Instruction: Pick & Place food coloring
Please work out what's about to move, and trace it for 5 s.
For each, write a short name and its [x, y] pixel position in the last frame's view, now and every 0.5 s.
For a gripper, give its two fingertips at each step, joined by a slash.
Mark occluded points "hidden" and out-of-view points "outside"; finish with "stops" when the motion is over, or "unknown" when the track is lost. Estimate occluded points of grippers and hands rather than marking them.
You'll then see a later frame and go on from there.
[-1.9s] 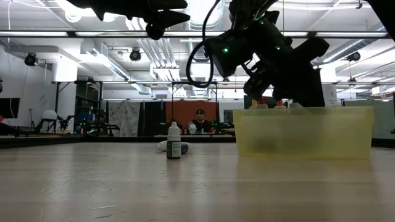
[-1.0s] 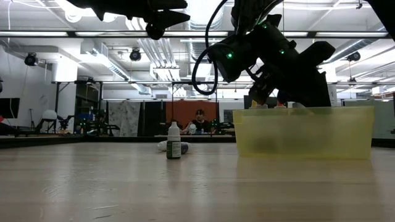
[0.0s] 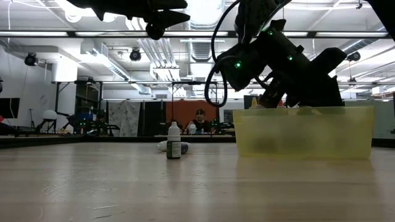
robot's left gripper: [190, 17]/[189, 6] [190, 17]/[189, 6] [190, 17]/[189, 6] [190, 17]/[189, 7] [165, 14]/[165, 12] [153, 12]/[153, 12] [153, 14]/[153, 14] [153, 14]/[153, 14] [148, 12]/[148, 12] [149, 22]/[149, 22] [150, 21]/[150, 21]
robot's right gripper: [345, 122]/[344, 122] [344, 122]/[343, 123] [346, 121]/[341, 121] [307, 83]/[304, 88] [226, 67]/[226, 74] [217, 70]/[216, 77] [202, 62]/[199, 69] [200, 70]/[194, 76] [193, 90]/[188, 94] [176, 90]/[171, 94] [176, 119]/[170, 121]

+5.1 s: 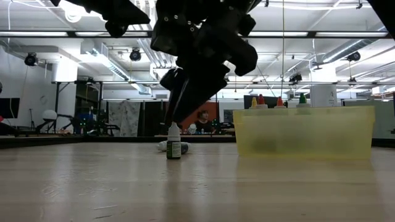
small green-labeled dropper bottle: [174, 141] [175, 141] [176, 141] [175, 117] [178, 73] [194, 53] [212, 33] [242, 12] [266, 12] [288, 17] [310, 22]
robot's right gripper: [176, 120]/[169, 122] [177, 131]/[169, 132] [175, 132]/[172, 132] [178, 124]/[176, 124] [173, 56]/[172, 58] [190, 60]/[189, 62] [208, 26]/[207, 28] [239, 6]/[238, 8] outside outside/[291, 2] [306, 16]/[305, 19]

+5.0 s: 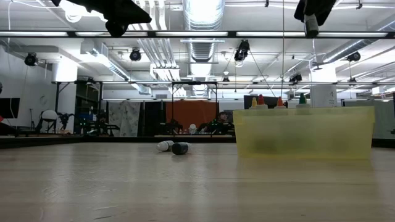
small green-labeled dropper bottle: [310, 22] [315, 54] [314, 73] [312, 96] [323, 114] [336, 130] [342, 135] [344, 137] stops
translucent yellow plastic bin: [304, 133] [304, 133] [304, 133] [304, 133] [304, 133] [304, 133] [315, 133] stops
robot's right gripper: [306, 16]/[305, 19] [312, 49]/[311, 52] [309, 68]/[308, 70] [304, 89]/[304, 90] [314, 105]/[314, 107] [329, 116]/[328, 117] [334, 128]/[333, 128] [333, 128]/[332, 128] [336, 127]/[333, 129] [335, 126]/[333, 128] [333, 110]/[329, 113]

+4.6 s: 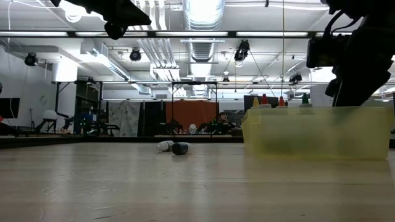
robot's left gripper: [151, 22]/[151, 22] [151, 23]/[151, 23] [151, 23]/[151, 23] [152, 24]/[152, 24] [156, 37]/[157, 29] [153, 37]/[153, 25] [156, 48]/[154, 37] [160, 73]/[164, 65] [164, 85]/[173, 80] [173, 78]/[161, 73] [184, 84]/[168, 85]
robot's right gripper: [334, 123]/[331, 126] [324, 96]/[320, 100] [283, 43]/[281, 50] [265, 30]/[266, 40] [263, 29]/[265, 45] [260, 38]/[264, 52] [260, 39]/[263, 52] [260, 39]/[264, 52] [262, 41]/[265, 54] [266, 44]/[268, 56] [269, 41]/[270, 55]

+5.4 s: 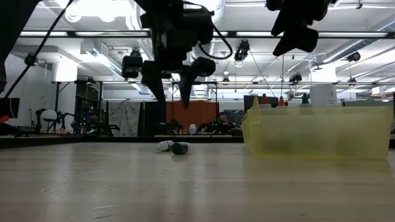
small dark white-capped bottle: [165, 146] [165, 146] [167, 146] [168, 146] [167, 146] [167, 146] [167, 146] [167, 146] [168, 146] [169, 146] [173, 126]
robot's left gripper: [183, 106]/[165, 106] [170, 138]/[151, 138] [180, 139]/[161, 141] [179, 140]/[160, 143] [185, 135]/[167, 137] [175, 135]/[159, 135] [172, 139]/[158, 140] [176, 141]/[162, 142] [170, 150]/[157, 152] [168, 150]/[163, 151] [169, 136]/[165, 137]
robot's right gripper: [272, 38]/[274, 55] [275, 37]/[277, 54] [278, 39]/[279, 56] [278, 39]/[279, 56] [278, 39]/[279, 56] [278, 41]/[278, 56] stops

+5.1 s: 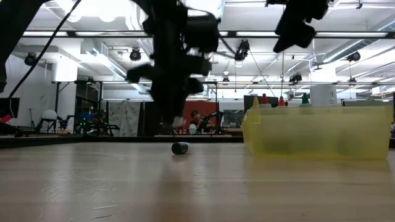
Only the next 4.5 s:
robot's left gripper: [172, 127]/[169, 127] [209, 52]/[208, 51] outside outside outside outside outside outside outside outside
robot's right gripper: [278, 39]/[277, 54] [255, 2]/[254, 15] outside outside outside outside outside outside outside outside

